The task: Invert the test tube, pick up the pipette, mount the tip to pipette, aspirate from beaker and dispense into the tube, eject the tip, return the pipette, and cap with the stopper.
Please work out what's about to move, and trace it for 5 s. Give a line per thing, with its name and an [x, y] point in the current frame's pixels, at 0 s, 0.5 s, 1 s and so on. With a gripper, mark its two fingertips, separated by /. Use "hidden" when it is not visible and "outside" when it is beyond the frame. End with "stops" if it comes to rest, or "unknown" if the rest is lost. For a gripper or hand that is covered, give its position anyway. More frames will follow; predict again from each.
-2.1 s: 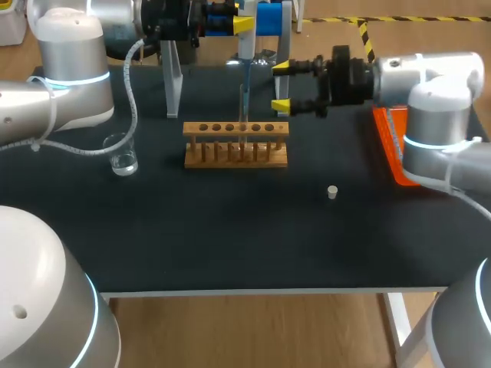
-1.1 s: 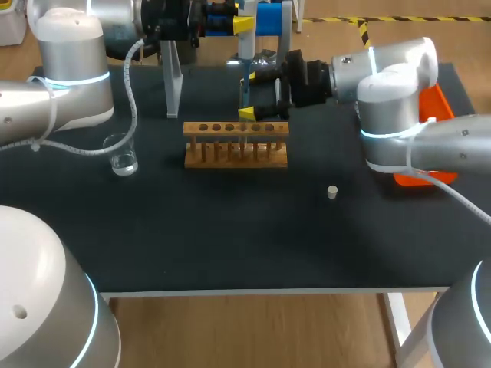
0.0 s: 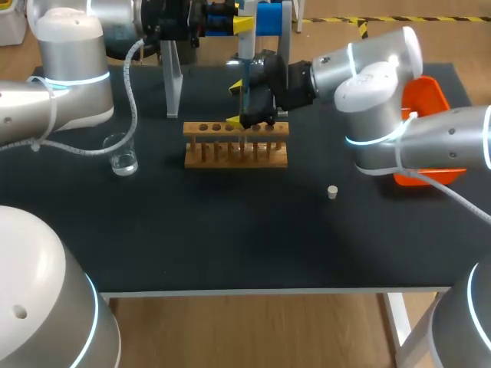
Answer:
white and blue pipette: [247, 35] [247, 35] [247, 35] [248, 32] [248, 27] [249, 22] [248, 15] [247, 8] [239, 8] [216, 44] [227, 77]
clear pipette tip: [245, 103] [245, 103] [245, 103] [245, 100] [246, 94] [246, 89] [244, 80] [241, 69] [232, 70] [209, 115] [225, 144]
robot's left gripper: [254, 11]/[254, 19] [254, 11]/[254, 19] [254, 11]/[254, 19] [255, 9]/[255, 16] [256, 3]/[256, 11] outside/[257, 5] outside outside outside [221, 21]/[223, 30] [234, 58]/[237, 67]

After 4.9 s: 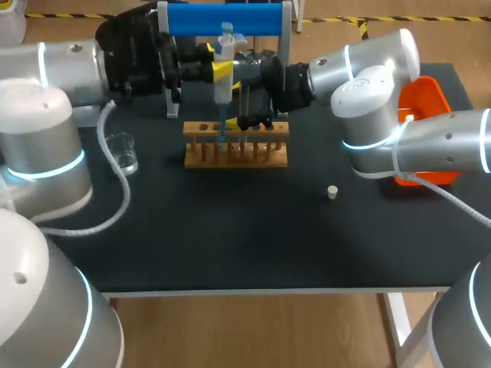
white and blue pipette: [225, 75] [238, 85] stops
clear pipette tip: [222, 143] [236, 150] stops
robot's left gripper: [230, 54]/[233, 62] [244, 64]/[246, 73] stops
robot's right gripper: [223, 124]/[226, 96] [223, 124]/[226, 96] [223, 124]/[226, 96] [230, 121]/[233, 94] [253, 115]/[257, 88] [281, 121]/[285, 94] [292, 127]/[290, 95] [263, 106]/[261, 90] [248, 103]/[245, 86] [241, 103]/[238, 87] [233, 101]/[231, 85]

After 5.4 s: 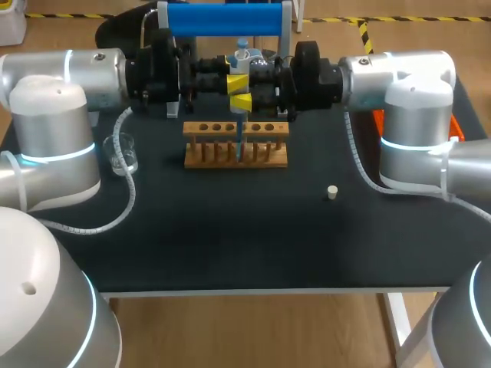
white and blue pipette: [241, 87] [241, 87] [241, 87] [242, 87] [259, 90] [302, 87] [342, 81] [343, 81] [361, 77] [413, 66] [465, 56]
clear pipette tip: [238, 152] [238, 152] [238, 152] [238, 152] [256, 152] [294, 150] [326, 146] [327, 146] [344, 142] [389, 131] [434, 121]
robot's left gripper: [246, 67]/[248, 76] [246, 67]/[248, 76] [246, 66]/[248, 75] [247, 66]/[248, 76] [245, 56]/[249, 87] stops
robot's right gripper: [227, 98]/[225, 83] [226, 97]/[224, 83] [226, 94]/[225, 85] [226, 94]/[225, 85] [242, 97]/[240, 89] [289, 94]/[285, 86] [328, 89]/[325, 81] [330, 89]/[326, 81] [347, 85]/[343, 77] [415, 67]/[411, 59] [455, 63]/[451, 55]

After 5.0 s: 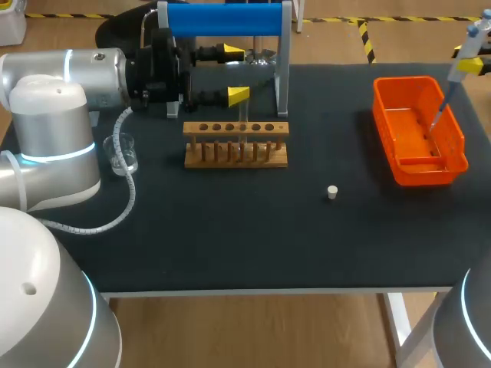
clear pipette tip: [434, 121] [436, 117] [437, 114] stops
robot's left gripper: [245, 55]/[249, 88] [245, 55]/[249, 88] [245, 55]/[249, 88] [245, 55]/[249, 88] [245, 55]/[249, 88] [258, 46]/[265, 78] [306, 31]/[317, 61] [354, 18]/[364, 46] [363, 27]/[366, 35] [376, 28]/[376, 28] [408, 16]/[408, 16]

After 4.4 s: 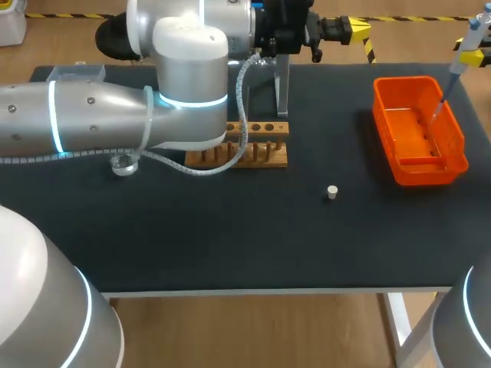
clear pipette tip: [437, 111] [436, 112] [435, 113] [435, 113] [435, 113] [435, 113] [435, 113] [436, 114] [436, 115] [436, 116] [427, 131]
robot's left gripper: [371, 29]/[371, 29] [402, 19]/[402, 19] [432, 10]/[432, 10] [460, 7]/[460, 7] [475, 8]/[475, 8] [477, 11]/[477, 11] [480, 14]/[480, 14] [481, 15]/[481, 15] [482, 18]/[482, 18] [482, 21]/[482, 21] [481, 24]/[481, 24]

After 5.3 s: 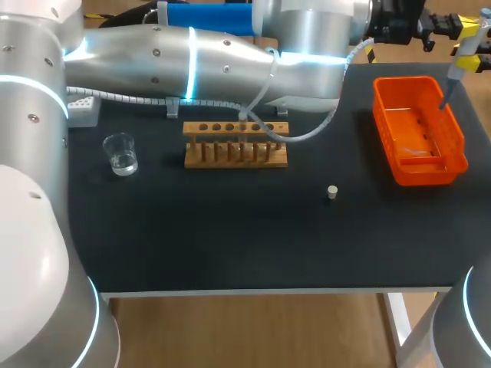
white and blue pipette: [464, 56] [464, 53] [464, 51] [464, 51] [464, 51] [464, 51] [464, 51] [464, 51] [457, 57] [434, 70] [410, 81]
robot's left gripper: [479, 27]/[479, 27] [479, 16]/[479, 16] outside/[483, 3] outside/[439, 10] [352, 11]/[365, 38] [297, 44]/[307, 72] [263, 60]/[273, 88] stops
robot's right gripper: [454, 59]/[450, 51] [454, 57]/[451, 49] [455, 56]/[451, 48] [455, 56]/[451, 48] [455, 56]/[451, 48] [455, 56]/[451, 48] [455, 56]/[451, 48] [455, 56]/[451, 48] [454, 57]/[450, 49] [424, 77]/[420, 69] [380, 89]/[376, 81]

